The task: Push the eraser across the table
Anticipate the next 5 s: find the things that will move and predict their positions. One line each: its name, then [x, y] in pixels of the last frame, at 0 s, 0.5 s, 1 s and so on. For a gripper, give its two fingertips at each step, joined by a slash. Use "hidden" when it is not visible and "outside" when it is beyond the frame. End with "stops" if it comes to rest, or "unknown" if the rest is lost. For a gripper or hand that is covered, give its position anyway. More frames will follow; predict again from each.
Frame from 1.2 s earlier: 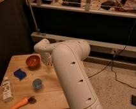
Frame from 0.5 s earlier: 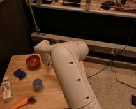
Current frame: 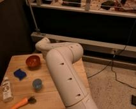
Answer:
robot's right gripper: [50, 62]/[50, 62] [49, 48]/[49, 48] [51, 53]/[52, 52] [52, 58]/[53, 58] [52, 62]/[53, 62] [52, 63]/[52, 63] [52, 63]/[53, 62] [52, 60]/[52, 60] [50, 59]/[51, 59] [49, 58]/[50, 58] [49, 54]/[50, 54]

